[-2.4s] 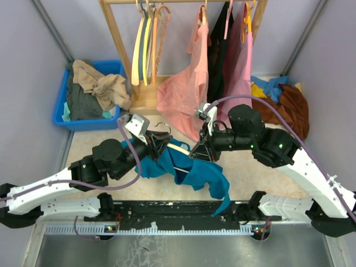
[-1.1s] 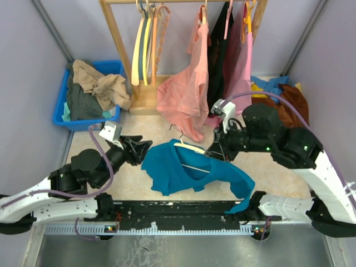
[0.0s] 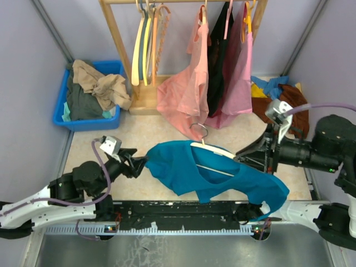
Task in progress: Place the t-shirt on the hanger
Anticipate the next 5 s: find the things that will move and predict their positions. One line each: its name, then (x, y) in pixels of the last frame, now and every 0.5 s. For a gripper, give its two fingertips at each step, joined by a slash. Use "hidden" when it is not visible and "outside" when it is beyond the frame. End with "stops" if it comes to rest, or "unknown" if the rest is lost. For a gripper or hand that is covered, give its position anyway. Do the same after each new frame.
teal t-shirt: (214, 175) (226, 183) (226, 183) (223, 181) (217, 179) (210, 176) (205, 175) (207, 179) (209, 180) (204, 182) (203, 182)
cream hanger with metal hook: (206, 156) (212, 163) (210, 161) (207, 157) (200, 155) (192, 154) (187, 159) (188, 176) (197, 186) stops
robot's left gripper: (137, 149)/(149, 156) (144, 153)/(154, 160) (137, 150)/(137, 150) (125, 150)/(127, 150) (146, 128)/(153, 131) (169, 126)/(178, 130) (174, 125)/(182, 128) (166, 137)/(173, 140) (166, 154)/(173, 157) (161, 157)/(168, 160) (155, 157)/(162, 160)
robot's right gripper: (233, 155)/(233, 154) (242, 161)/(242, 160) (242, 157)/(243, 156) (237, 155)/(238, 154) (216, 144)/(217, 143) (200, 136)/(201, 136) (198, 134)/(198, 134) (200, 147)/(200, 147) (199, 159)/(199, 159) (204, 181)/(211, 176) (194, 199)/(202, 197)

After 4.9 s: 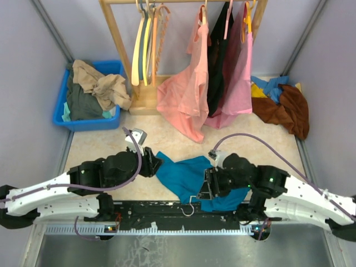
teal t-shirt: (203, 182) (202, 181) (200, 181) (200, 181) (199, 179) (204, 179) (201, 181) (198, 181) (197, 181) (196, 181) (194, 180)
cream hanger with metal hook: (197, 189) (196, 188) (195, 187) (195, 187) (196, 182) (197, 176) (196, 186) stops
robot's left gripper: (157, 157)/(164, 160) (151, 157)/(158, 159) (147, 156)/(154, 159) (147, 156)/(154, 159) (148, 156)/(155, 159) (146, 153)/(154, 155) (139, 147)/(147, 150) (144, 151)/(153, 154) (144, 153)/(153, 156) (141, 153)/(150, 156) (141, 154)/(149, 156)
robot's right gripper: (197, 196)/(205, 194) (191, 204)/(200, 203) (188, 207)/(194, 206) (189, 208)/(193, 207) (193, 206)/(193, 206) (198, 176)/(198, 176) (201, 158)/(201, 158) (196, 198)/(206, 193) (190, 206)/(197, 204) (190, 205)/(194, 204) (194, 202)/(194, 202)

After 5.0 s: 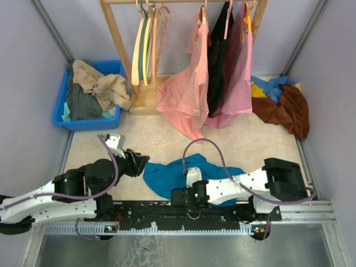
teal t-shirt: (194, 180) (197, 177) (197, 176) (199, 176) (199, 176) (200, 176) (192, 171) (180, 167) (174, 164) (169, 162) (173, 167)
cream hanger with metal hook: (195, 189) (198, 175) (202, 171) (206, 168) (210, 168) (212, 169) (209, 165) (204, 161) (199, 158) (193, 155) (190, 158)
robot's left gripper: (141, 154)/(150, 156) (141, 155)/(149, 158) (135, 150)/(145, 154) (130, 153)/(140, 157) (134, 150)/(145, 157) (145, 151)/(151, 154) (136, 146)/(136, 146) (119, 139)/(119, 139) (107, 135)/(107, 135) (98, 132)/(98, 132) (97, 136)/(108, 136)
robot's right gripper: (194, 203)/(194, 203) (201, 177)/(201, 177) (210, 171)/(210, 171) (219, 168)/(219, 168) (226, 168)/(226, 168) (227, 169)/(227, 169) (227, 167)/(227, 167) (227, 166)/(227, 166) (223, 162)/(223, 162) (215, 158)/(215, 158) (207, 166)/(207, 166)

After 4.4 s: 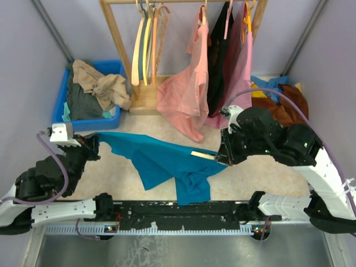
teal t-shirt: (169, 161) (172, 166) (175, 171) (177, 175) (177, 179) (176, 180) (175, 179) (171, 178) (180, 159) (184, 137) (183, 139)
cream hanger with metal hook: (194, 154) (191, 158) (188, 162) (190, 167) (191, 171) (192, 172) (191, 172) (187, 168) (183, 136) (180, 109) (183, 111)
robot's left gripper: (98, 132)/(98, 132) (96, 136)/(106, 135) (148, 144)/(157, 153) (179, 159)/(184, 174) (185, 168)/(187, 184) (189, 172)/(190, 180) (189, 172)/(189, 175) (183, 170)/(183, 173) (175, 142)/(176, 145) (166, 112)/(168, 115) (174, 120)/(175, 123)
robot's right gripper: (216, 158)/(216, 158) (209, 166)/(209, 166) (196, 161)/(196, 161) (195, 166)/(195, 166) (200, 168)/(200, 168) (200, 169)/(200, 169) (200, 169)/(200, 169) (202, 143)/(217, 138) (225, 123)/(243, 119) (222, 106)/(238, 103) (211, 106)/(222, 103)

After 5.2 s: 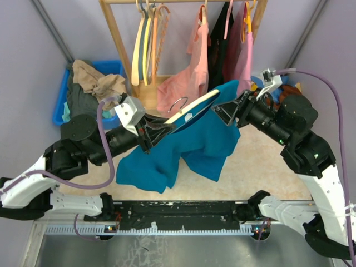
teal t-shirt: (182, 142) (181, 143) (181, 144) (180, 146) (174, 163) (174, 174) (176, 176) (179, 178) (184, 181) (191, 176) (200, 166)
cream hanger with metal hook: (185, 114) (186, 115) (186, 117) (186, 119) (182, 142) (180, 158) (183, 161) (186, 159) (188, 157) (192, 149) (198, 136)
robot's left gripper: (174, 121)/(176, 124) (176, 123)/(178, 125) (177, 123)/(179, 126) (177, 125)/(179, 127) (174, 148)/(175, 151) (169, 163)/(169, 167) (173, 165)/(173, 168) (176, 161)/(176, 164) (176, 149)/(177, 152) (174, 128)/(179, 136) (139, 99)/(148, 108)
robot's right gripper: (212, 105)/(221, 103) (211, 101)/(215, 101) (206, 106)/(206, 106) (202, 118)/(209, 115) (215, 140)/(226, 121) (206, 160)/(211, 138) (206, 166)/(206, 144) (202, 160)/(203, 147) (203, 152)/(203, 150) (208, 142)/(209, 140) (216, 135)/(217, 133)

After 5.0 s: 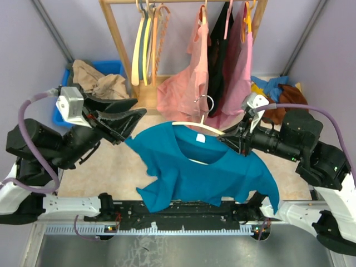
teal t-shirt: (200, 167) (198, 149) (210, 123) (228, 114) (240, 121) (243, 125) (241, 131) (235, 132) (224, 123) (205, 111) (199, 107)
cream hanger with metal hook: (198, 137) (199, 110) (221, 81) (245, 76) (262, 82) (265, 86) (256, 89) (246, 89) (232, 78) (207, 64) (204, 59)
robot's left gripper: (140, 100)/(149, 109) (135, 102)/(145, 109) (128, 107)/(137, 114) (139, 110)/(148, 117) (147, 113)/(156, 119) (148, 114)/(156, 120) (144, 114)/(152, 120) (142, 116)/(150, 122) (132, 118)/(140, 124) (120, 119)/(127, 125) (114, 122)/(120, 128)
robot's right gripper: (216, 135)/(217, 133) (218, 110)/(220, 109) (243, 80)/(245, 79) (261, 83)/(263, 83) (285, 91)/(288, 91) (283, 93)/(286, 92) (274, 97)/(277, 96) (266, 99)/(268, 99) (248, 82)/(250, 81) (215, 66)/(217, 65) (213, 63)/(215, 63)

